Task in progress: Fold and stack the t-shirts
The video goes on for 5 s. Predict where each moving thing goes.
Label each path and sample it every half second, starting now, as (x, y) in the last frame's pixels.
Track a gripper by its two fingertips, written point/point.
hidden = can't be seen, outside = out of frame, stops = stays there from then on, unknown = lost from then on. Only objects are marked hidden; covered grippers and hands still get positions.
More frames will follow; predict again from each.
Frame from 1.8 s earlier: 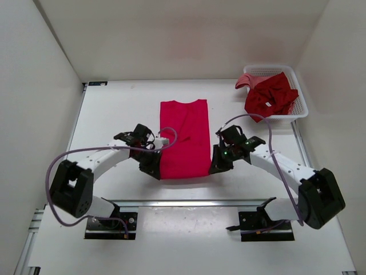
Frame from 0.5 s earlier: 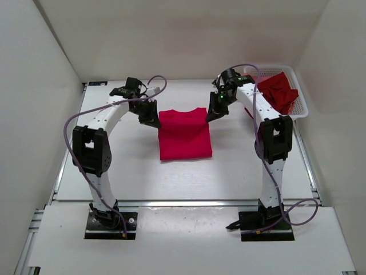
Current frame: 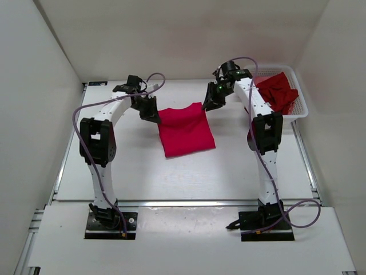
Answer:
bright pink t-shirt: (186, 131) (185, 130) (185, 130) (185, 130) (188, 128) (160, 120) (128, 112) (112, 111) (105, 111) (105, 111) (104, 107)
left gripper: (159, 123)/(161, 122) (143, 111)/(159, 110) (147, 140)/(162, 143) (156, 144)/(168, 146) (163, 141)/(165, 140) (136, 125)/(137, 124) (104, 112)/(106, 111) (88, 113)/(91, 112) (87, 111)/(95, 110) (104, 108)/(114, 108) (108, 109)/(118, 109)
right gripper: (202, 109)/(205, 111) (204, 102)/(214, 104) (202, 126)/(214, 128) (218, 137)/(231, 139) (228, 140)/(240, 143) (229, 141)/(241, 145) (228, 143)/(241, 146) (226, 141)/(239, 144) (224, 144)/(237, 146) (224, 146)/(237, 149) (224, 147)/(237, 150)

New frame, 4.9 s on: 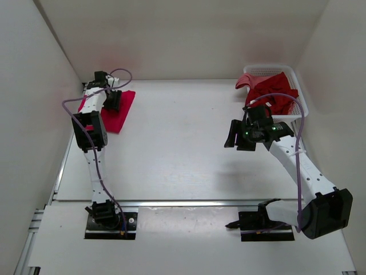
bright pink t-shirt: (105, 109) (100, 101) (99, 100) stops
dark red t-shirt: (271, 97) (271, 97) (271, 97) (271, 97) (271, 97) (271, 97) (271, 97) (271, 97) (270, 98) (272, 94) (253, 92)
left gripper: (109, 111)/(119, 111) (105, 102)/(115, 101) (97, 102)/(107, 102) (92, 104)/(103, 104) (91, 107)/(102, 106) (92, 108)/(103, 108) (99, 104)/(113, 105) (126, 136)/(138, 136) (117, 137)/(129, 137) stops
right gripper: (224, 147)/(237, 150) (224, 145)/(237, 149) (220, 144)/(233, 147) (218, 143)/(231, 146) (219, 142)/(232, 145) (218, 137)/(233, 140) (256, 94)/(270, 98) (251, 103)/(265, 107) (254, 105)/(262, 108) (265, 88)/(267, 90) (264, 56)/(266, 58)

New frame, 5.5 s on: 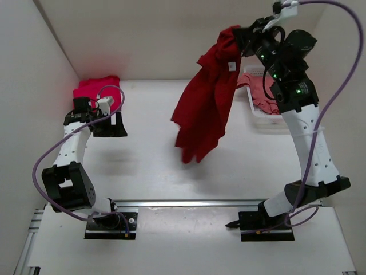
dark red t-shirt: (207, 97) (192, 135) (192, 134) (192, 133) (192, 133) (191, 132) (190, 132) (188, 131) (171, 82) (168, 122) (173, 131)
left gripper: (114, 137)/(127, 136) (115, 139)/(128, 139) (129, 156)/(145, 159) (143, 159)/(148, 159) (147, 157)/(149, 157) (145, 154)/(147, 153) (143, 154)/(146, 152) (140, 145)/(142, 144) (94, 76)/(95, 74) (115, 156)/(118, 153) (109, 161)/(116, 156)
right gripper: (234, 30)/(236, 33) (208, 103)/(223, 106) (185, 142)/(194, 160) (175, 155)/(187, 173) (170, 155)/(182, 174) (168, 153)/(178, 169) (176, 159)/(182, 167) (186, 159)/(189, 160) (241, 64)/(242, 66) (220, 150)/(222, 152) (232, 161)/(234, 163)

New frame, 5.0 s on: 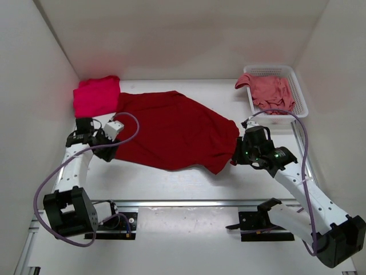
dark red t-shirt: (173, 131) (173, 132) (173, 132) (173, 132) (173, 132) (173, 132) (173, 132) (173, 132) (173, 132) (177, 119) (183, 99)
left gripper: (109, 162)/(116, 156) (123, 146)/(131, 147) (126, 147)/(133, 148) (126, 144)/(130, 144) (129, 145)/(136, 145) (129, 144)/(132, 144) (127, 148)/(129, 147) (127, 148)/(129, 148) (125, 148)/(128, 147) (105, 113)/(107, 112) (74, 60)/(76, 59)
right gripper: (232, 161)/(234, 163) (231, 165)/(233, 167) (230, 165)/(232, 167) (230, 165)/(232, 167) (231, 166)/(233, 168) (232, 166)/(233, 168) (233, 166)/(234, 168) (233, 166)/(235, 168) (233, 166)/(235, 168) (251, 133)/(252, 136) (278, 85)/(280, 88)

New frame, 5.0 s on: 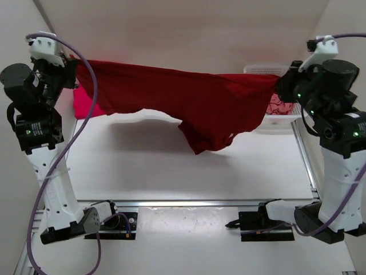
dark red t-shirt: (183, 99) (180, 100) (184, 128) (180, 138) (176, 147) (176, 148) (178, 143) (176, 148) stops
left gripper: (74, 61)/(77, 60) (56, 35)/(59, 34) (100, 59)/(102, 58) (112, 91)/(114, 89) (112, 115)/(115, 114) (118, 115)/(120, 114) (125, 111)/(127, 110) (123, 123)/(126, 122) (120, 123)/(126, 123) (115, 123)/(123, 122) (116, 127)/(126, 123)
right gripper: (276, 85)/(278, 88) (323, 82)/(325, 85) (271, 74)/(272, 76) (248, 90)/(250, 93) (234, 118)/(236, 120) (232, 126)/(234, 128) (234, 108)/(236, 110) (230, 126)/(234, 128) (230, 137)/(238, 140) (230, 145)/(239, 150) (226, 140)/(233, 145)

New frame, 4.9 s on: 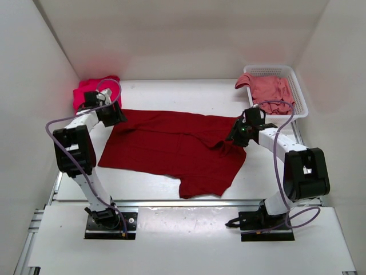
left gripper: (117, 124)/(127, 121) (114, 136)/(124, 131) (120, 134)/(123, 132) (115, 127)/(119, 126) (112, 133)/(117, 131) (119, 136)/(124, 135) (118, 137)/(120, 136) (111, 123)/(113, 122) (110, 125)/(116, 123) (95, 133)/(110, 129) (94, 157)/(111, 157)
right gripper: (226, 139)/(233, 144) (225, 141)/(233, 147) (225, 142)/(233, 147) (225, 143)/(232, 148) (227, 144)/(233, 149) (226, 145)/(231, 149) (227, 147)/(228, 149) (236, 142)/(238, 144) (234, 147)/(240, 152) (224, 159)/(235, 165) (219, 184)/(228, 190)

